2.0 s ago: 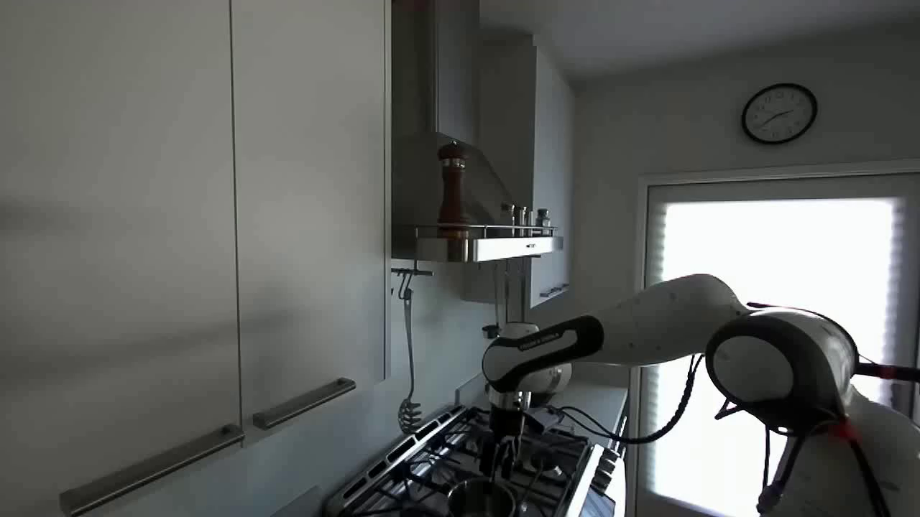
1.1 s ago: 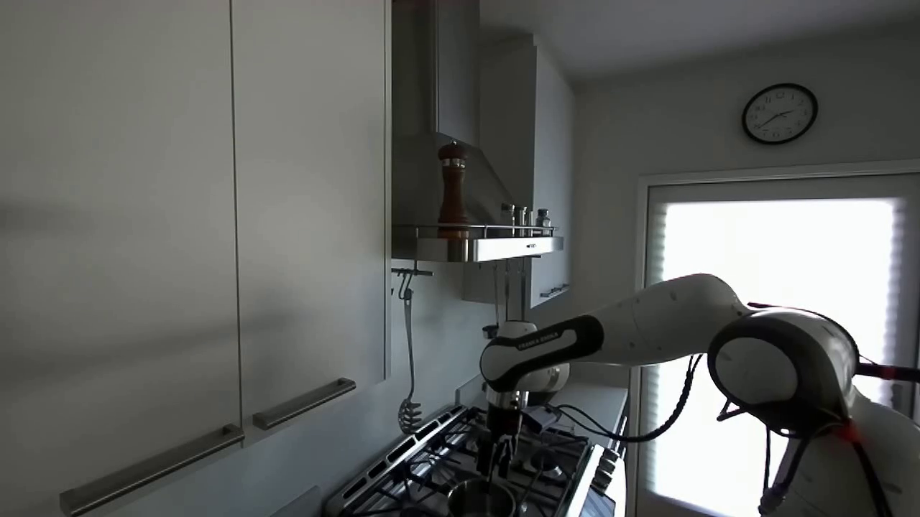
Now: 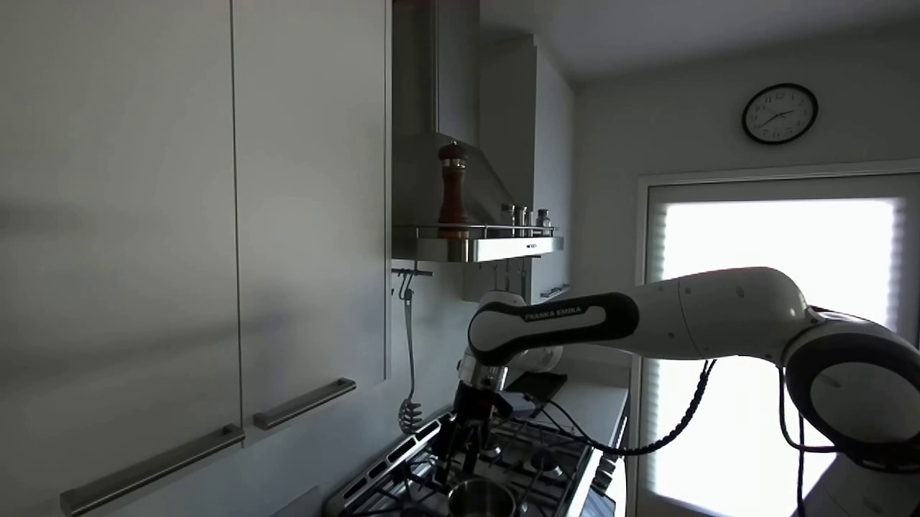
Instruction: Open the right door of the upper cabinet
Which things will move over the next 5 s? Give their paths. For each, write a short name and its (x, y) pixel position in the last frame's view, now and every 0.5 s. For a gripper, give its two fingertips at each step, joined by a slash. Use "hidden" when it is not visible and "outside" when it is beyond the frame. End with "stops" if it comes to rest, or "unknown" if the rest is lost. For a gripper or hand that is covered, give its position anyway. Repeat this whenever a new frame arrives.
white cabinet door with metal handle: (312, 205) (312, 205) (312, 205) (312, 205) (312, 205) (312, 205) (312, 205) (312, 205) (312, 205) (317, 206) (333, 209)
gripper: (467, 471)/(442, 481) (438, 458)/(410, 453) (425, 450)/(394, 440) (405, 443)/(368, 430) (378, 433)/(337, 407) (364, 439)/(321, 405) (346, 437)/(308, 398) (334, 437)/(296, 400) (332, 441)/(294, 405) (352, 438)/(311, 407) (384, 437)/(338, 414)

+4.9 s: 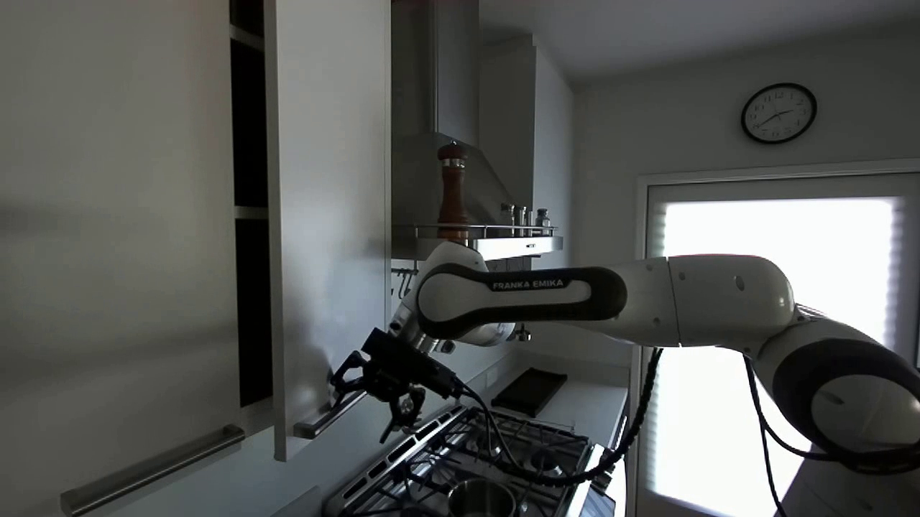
white cabinet door with metal handle: (331, 208) (346, 212) (378, 218) (410, 213) stops
gripper: (381, 438)/(335, 414) (404, 429)/(357, 414) (437, 420)/(394, 411) (459, 411)/(422, 405) (452, 411)/(418, 405) (444, 412)/(412, 402) (448, 391)/(419, 379) (460, 388)/(431, 376) (467, 383)/(440, 375) (503, 360)/(487, 362) (525, 351)/(519, 354)

